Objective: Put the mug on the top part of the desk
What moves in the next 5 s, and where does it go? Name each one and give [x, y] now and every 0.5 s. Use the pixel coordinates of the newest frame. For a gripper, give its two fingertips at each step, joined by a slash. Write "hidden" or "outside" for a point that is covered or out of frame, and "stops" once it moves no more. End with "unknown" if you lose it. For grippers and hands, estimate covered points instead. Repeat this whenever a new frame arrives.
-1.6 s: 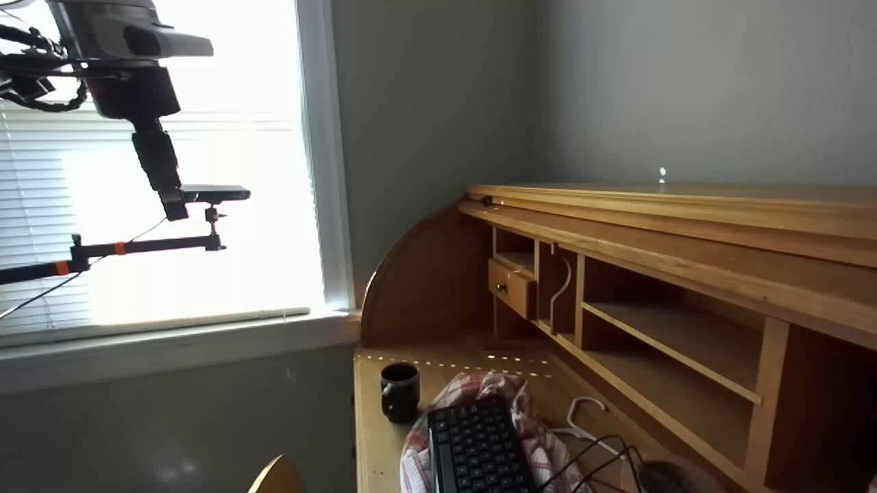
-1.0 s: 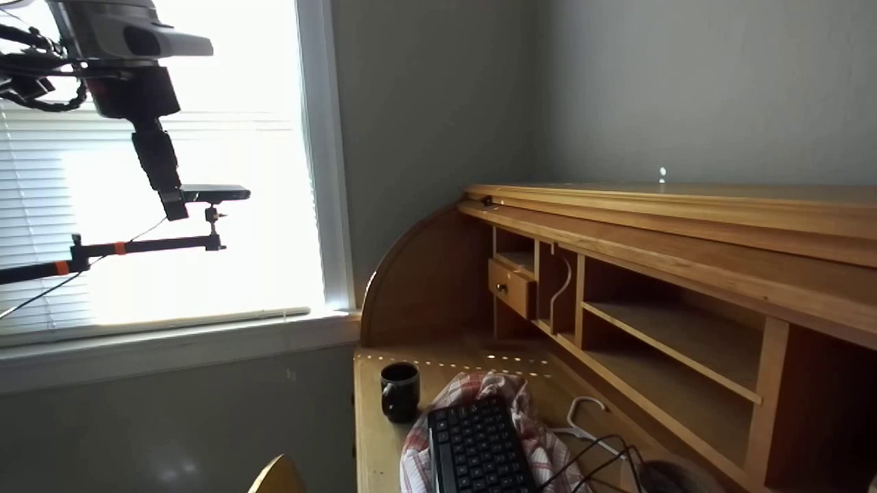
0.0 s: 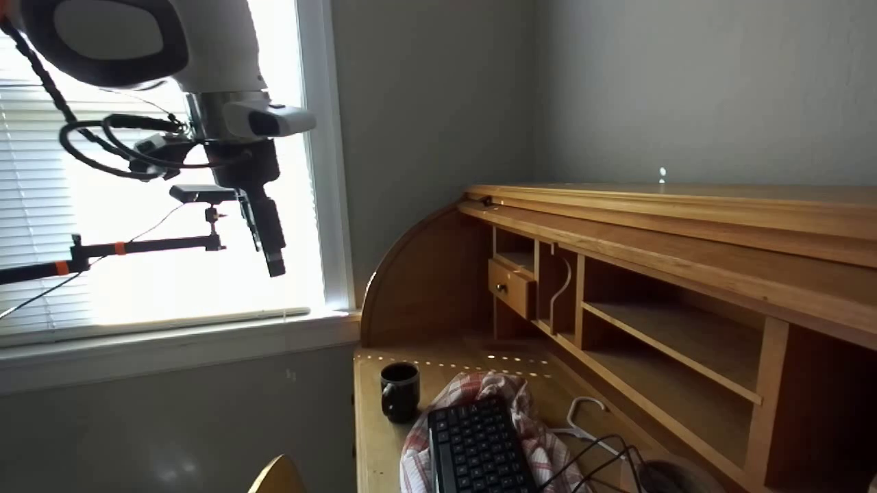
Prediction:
black mug: [400, 393] [400, 393] [400, 393] [400, 393] [400, 393] [400, 393] [400, 393] [400, 393] [400, 393] [392, 321] [383, 248]
black robot gripper: [278, 275]/[259, 252] [299, 283]/[279, 258] [319, 291]/[299, 265] [362, 320]/[339, 297] [408, 353]/[382, 334] [418, 372]/[390, 356] [422, 384]/[397, 372] [417, 386]/[402, 377] [412, 388]/[407, 382] [401, 315]/[397, 310] [390, 243]/[386, 237]

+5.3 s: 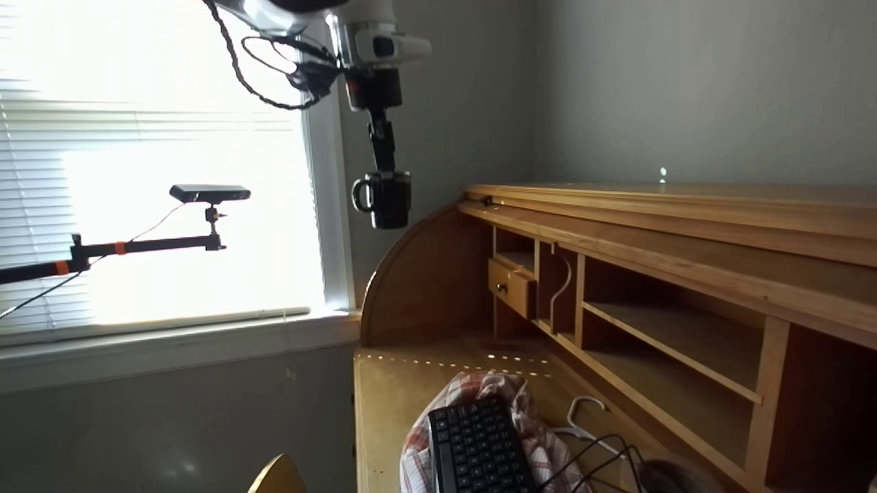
black mug: [385, 200] [438, 118] [456, 116] [504, 142] [522, 151] [538, 147] [557, 149] [566, 154] [570, 156] stops
black robot gripper: [391, 193]/[388, 188] [438, 110]/[436, 104] [455, 110]/[452, 104] [499, 136]/[497, 129] [515, 145]/[514, 138] [528, 141]/[528, 135] [547, 143]/[547, 137] [556, 149]/[554, 143] [566, 148]/[545, 147] [546, 93]/[527, 96] [526, 37]/[508, 46]

